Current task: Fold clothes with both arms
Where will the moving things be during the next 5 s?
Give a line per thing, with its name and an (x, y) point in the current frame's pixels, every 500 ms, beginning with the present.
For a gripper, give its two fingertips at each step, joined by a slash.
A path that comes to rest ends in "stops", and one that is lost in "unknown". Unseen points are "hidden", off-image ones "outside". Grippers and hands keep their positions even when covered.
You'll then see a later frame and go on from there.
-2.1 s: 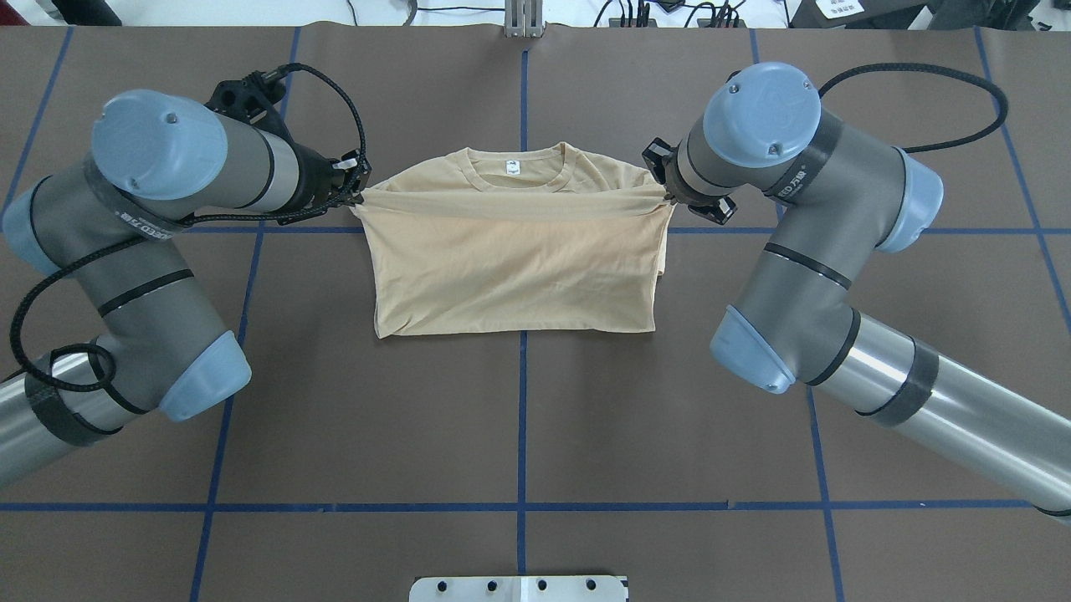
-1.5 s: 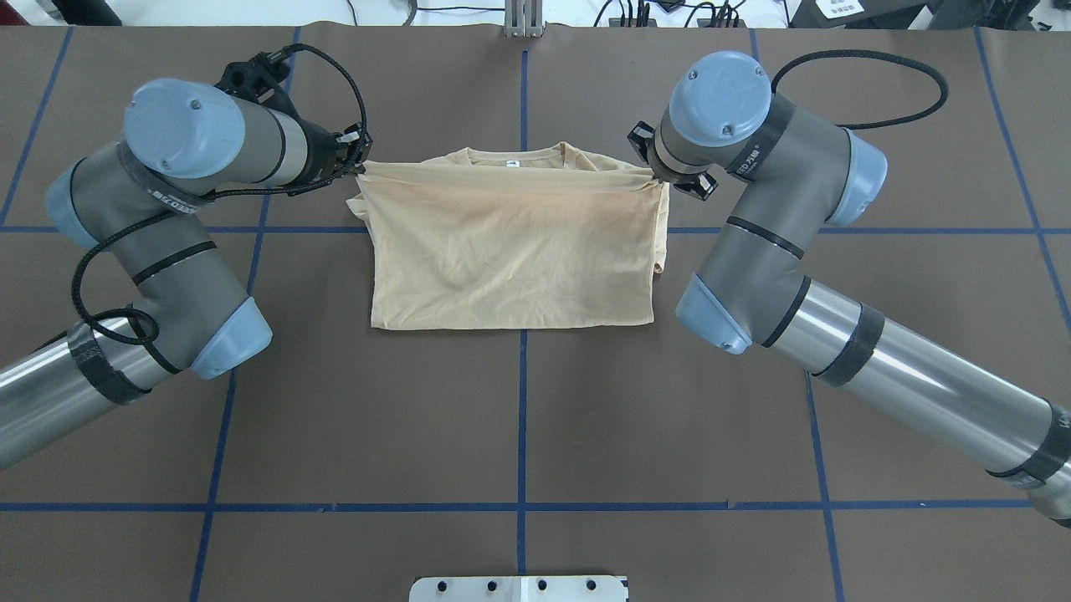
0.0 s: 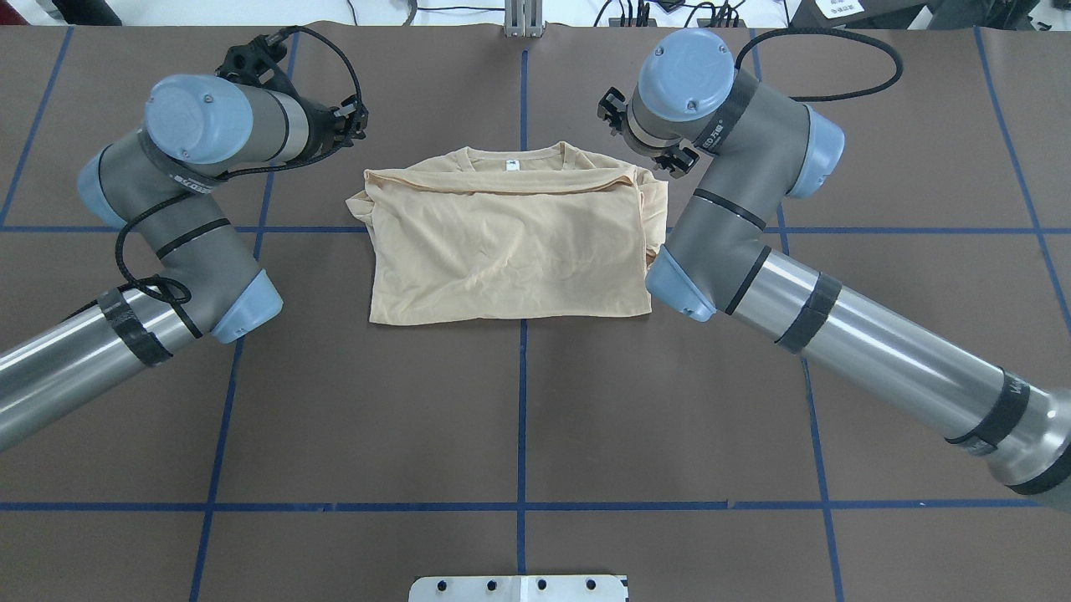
cream T-shirt: (510, 237) (510, 237) (510, 237) (510, 237) (510, 237) (510, 237) (510, 237) (510, 237) (510, 237) (532, 255) (568, 317)
robot's left gripper: (352, 140)/(362, 133) (353, 125)/(365, 116) (331, 144)/(346, 132) (326, 150)/(341, 139) (327, 151)/(342, 140) (324, 153)/(340, 142) (322, 155)/(337, 143) (320, 157)/(336, 145) (321, 160)/(336, 148) (326, 162)/(341, 151) (339, 171)/(354, 159)
robot's right gripper: (621, 135)/(659, 165) (637, 177)/(682, 222) (630, 234)/(674, 279) (628, 247)/(672, 290) (631, 249)/(664, 293) (627, 272)/(661, 316) (629, 280)/(660, 321) (630, 285)/(656, 319) (641, 300)/(642, 301) (665, 309)/(666, 310) (677, 409)/(679, 410)

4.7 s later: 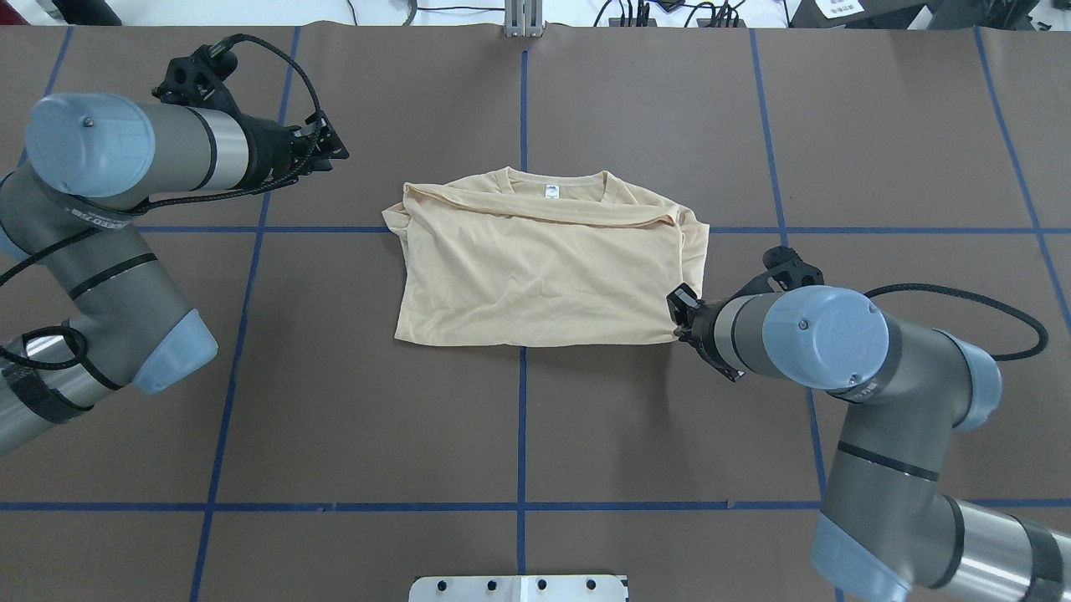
cream T-shirt: (546, 266) (582, 349) (597, 393) stops
robot's left gripper: (331, 163)/(346, 152) (345, 179)/(360, 168) (352, 196)/(367, 185) (376, 264)/(394, 251) (396, 365)/(416, 354) (399, 379)/(418, 371) (397, 358)/(419, 353) (400, 360)/(424, 355) (405, 361)/(428, 356) stops
robot's right gripper: (680, 334)/(681, 336) (671, 484)/(672, 486) (654, 539)/(688, 567) (659, 396)/(713, 451) (687, 237)/(739, 290) (689, 217)/(740, 267) stops

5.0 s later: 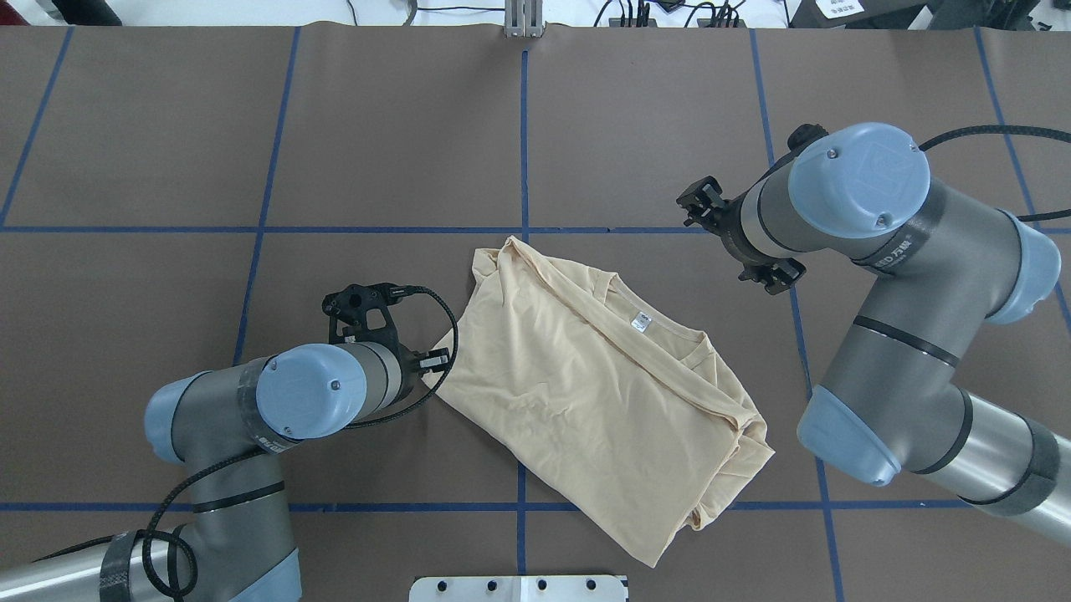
cream T-shirt: (597, 393) (597, 393) (582, 382) (542, 352) (523, 327) (505, 303) stops
robot's left gripper: (411, 366)/(430, 362) (421, 364)/(421, 364) (412, 322)/(413, 322) (408, 216)/(409, 216) (427, 144)/(428, 144) (407, 142)/(426, 139) (365, 179)/(385, 176) (333, 209)/(356, 206) (333, 215)/(356, 211) (337, 223)/(362, 218) (340, 227)/(364, 223)
robot's right gripper: (692, 223)/(742, 272) (691, 222)/(742, 271) (690, 222)/(741, 272) (689, 224)/(739, 273) (690, 223)/(741, 273) (682, 221)/(732, 271) (636, 253)/(689, 299) (595, 313)/(646, 358) (571, 375)/(611, 431) (571, 387)/(603, 444) (561, 401)/(589, 456)

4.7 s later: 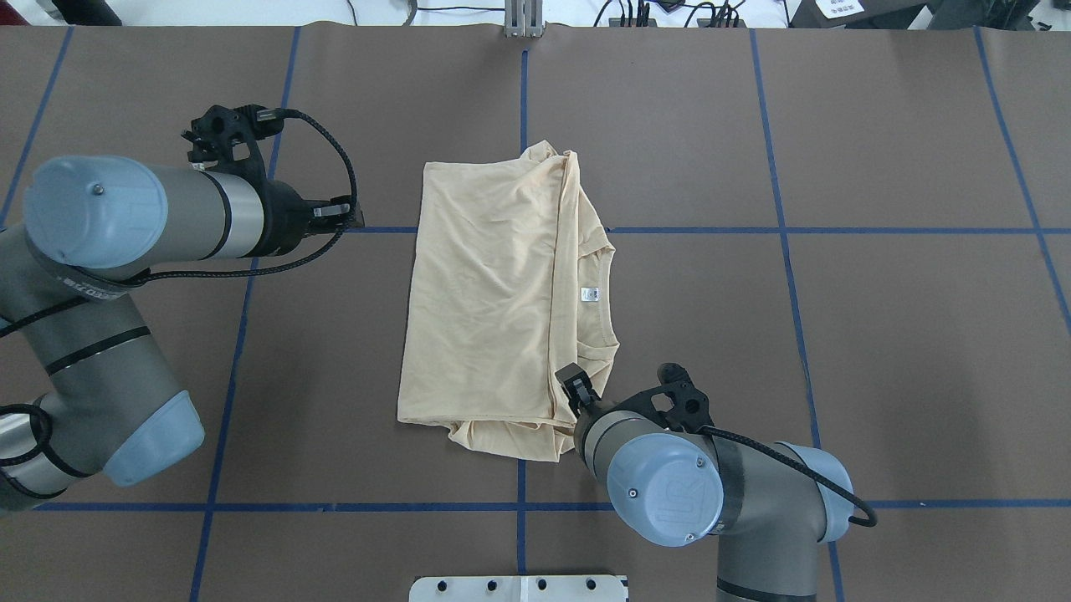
robot's left gripper: (338, 225)/(363, 221) (341, 229)/(365, 224) (342, 232)/(367, 228) (343, 235)/(368, 230) (345, 237)/(369, 233) (374, 283)/(397, 272) (404, 396)/(424, 379) (404, 451)/(424, 432) (402, 432)/(421, 414) (402, 419)/(419, 400) (412, 419)/(429, 400)
robot's right gripper: (567, 390)/(595, 446) (559, 407)/(585, 459) (563, 416)/(581, 451) (571, 432)/(572, 433) (570, 425)/(570, 426) (575, 421)/(575, 422) (585, 422)/(585, 423) stops

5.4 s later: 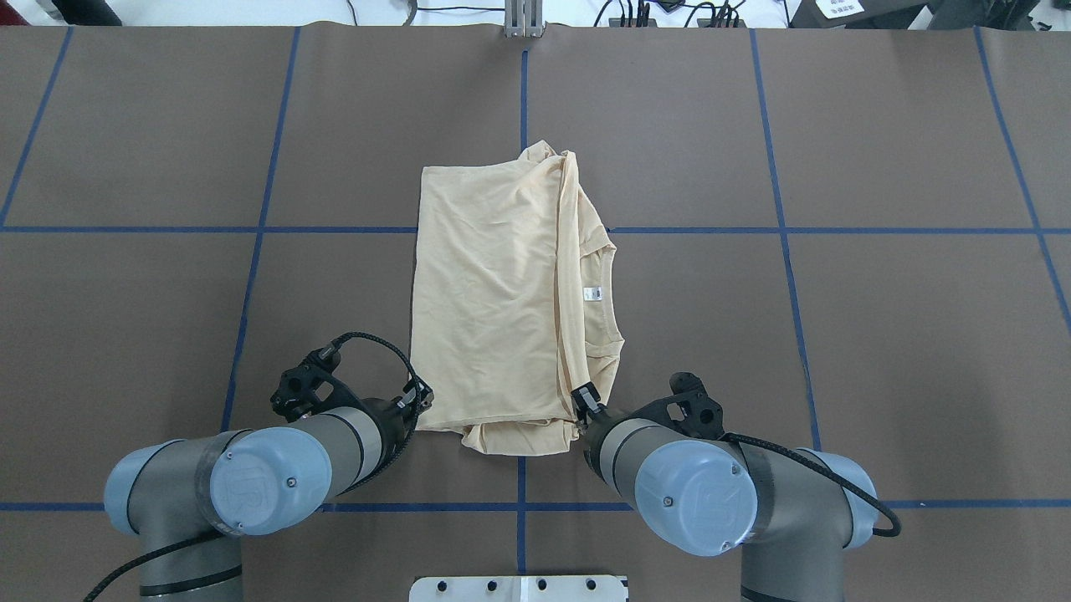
cream T-shirt: (510, 303) (510, 303) (510, 303) (510, 303) (511, 305) (517, 323) (513, 297) (510, 277) (510, 271) (510, 265) (510, 261)
robot's left gripper: (409, 419)/(427, 400) (407, 426)/(425, 407) (406, 430)/(424, 411) (415, 427)/(423, 419) (419, 425)/(419, 424) (431, 433)/(432, 433) (415, 369)/(416, 368) (405, 288)/(406, 287) (408, 240)/(408, 240) (408, 193)/(411, 189) (376, 140)/(394, 119)
robot's right gripper: (584, 423)/(585, 424) (584, 422)/(584, 423) (583, 422)/(583, 422) (582, 423)/(582, 424) (584, 422)/(584, 422) (601, 431)/(601, 431) (612, 391)/(613, 392) (604, 292)/(604, 293) (593, 248)/(593, 248) (584, 197)/(585, 199) (570, 92)/(601, 134)

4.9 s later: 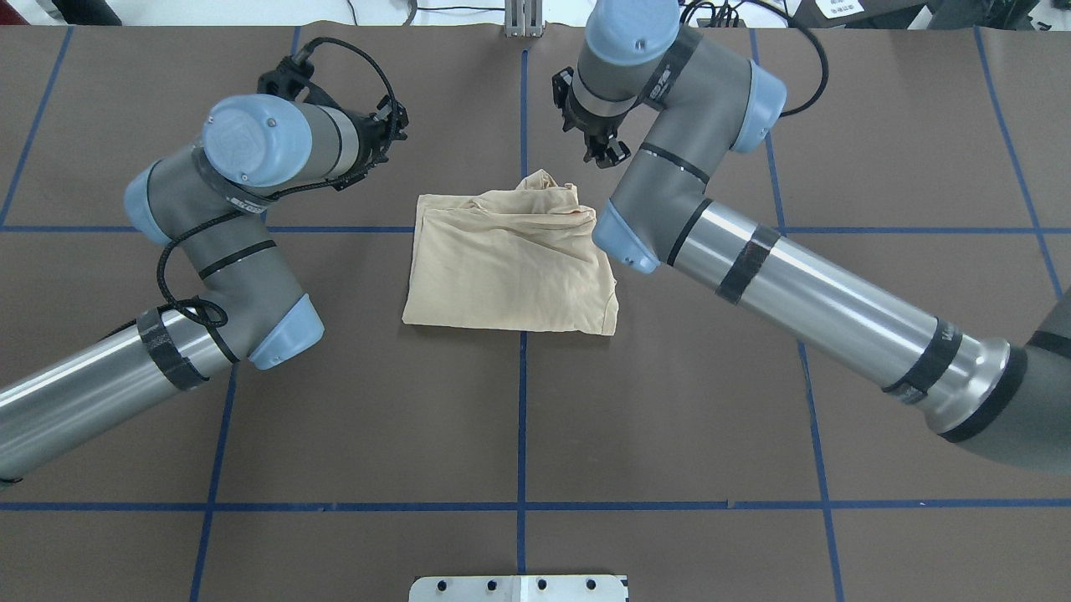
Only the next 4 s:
robot's left gripper: (380, 148)/(398, 127) (364, 144)/(385, 124) (253, 190)/(291, 181) (29, 165)/(94, 184) outside outside outside outside outside
robot's right gripper: (571, 115)/(593, 147) (597, 83)/(639, 130) (749, 105)/(812, 129) (956, 117)/(1026, 121) outside outside outside outside outside

